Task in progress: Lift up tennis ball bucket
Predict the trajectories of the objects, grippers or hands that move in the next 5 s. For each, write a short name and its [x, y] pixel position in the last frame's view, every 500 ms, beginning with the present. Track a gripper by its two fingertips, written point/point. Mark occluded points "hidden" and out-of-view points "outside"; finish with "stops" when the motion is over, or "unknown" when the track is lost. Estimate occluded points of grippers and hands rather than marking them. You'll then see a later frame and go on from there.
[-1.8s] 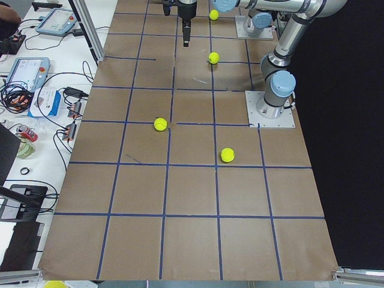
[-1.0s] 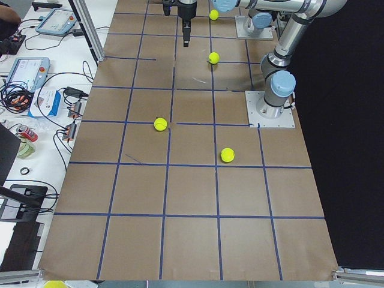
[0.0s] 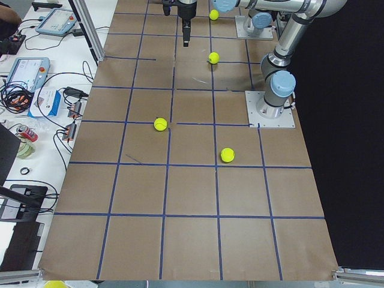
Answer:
robot's right gripper: outside outside outside outside outside outside outside outside outside outside [147, 7]/[145, 2]

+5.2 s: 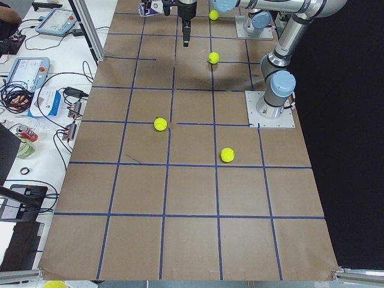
clear tennis ball can: [152, 8] [155, 23] [158, 39] [160, 53] [163, 58] [165, 63] stops
robot's left gripper: [186, 47]/[185, 35] [186, 47]/[185, 35] [186, 47]/[185, 35] [186, 47]/[185, 35] [186, 47]/[185, 35] [186, 47]/[185, 35] [185, 51]/[184, 38] [185, 64]/[184, 49] [177, 76]/[178, 60] [172, 79]/[172, 63] [170, 75]/[169, 60]
robot's right gripper: [147, 13]/[144, 8] [151, 34]/[145, 29] [157, 47]/[149, 43] [166, 58]/[157, 56] [171, 64]/[159, 63] [170, 51]/[155, 47] [162, 15]/[149, 10] outside outside outside outside

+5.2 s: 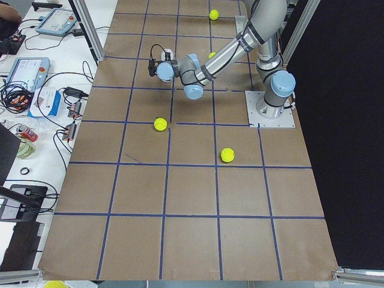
clear tennis ball can: [166, 65] [165, 61] [165, 57] [163, 53] [154, 50] [145, 47] [146, 50] [147, 54] [148, 58] [148, 61] [148, 62]
robot's left gripper: [169, 74]/[169, 59] [167, 74]/[167, 59] [167, 69]/[167, 61] [163, 50]/[163, 49] [152, 32]/[152, 31] [147, 33]/[147, 32] [147, 33]/[147, 33] [147, 39]/[148, 39] [150, 44]/[150, 43] [150, 45]/[152, 43] [148, 39]/[155, 32]

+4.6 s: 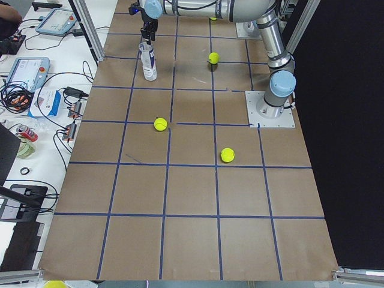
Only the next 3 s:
robot's left gripper: [149, 46]/[153, 42] [148, 37]/[155, 30] [156, 30]/[162, 20] [179, 43]/[181, 32] [182, 47]/[182, 35] stops

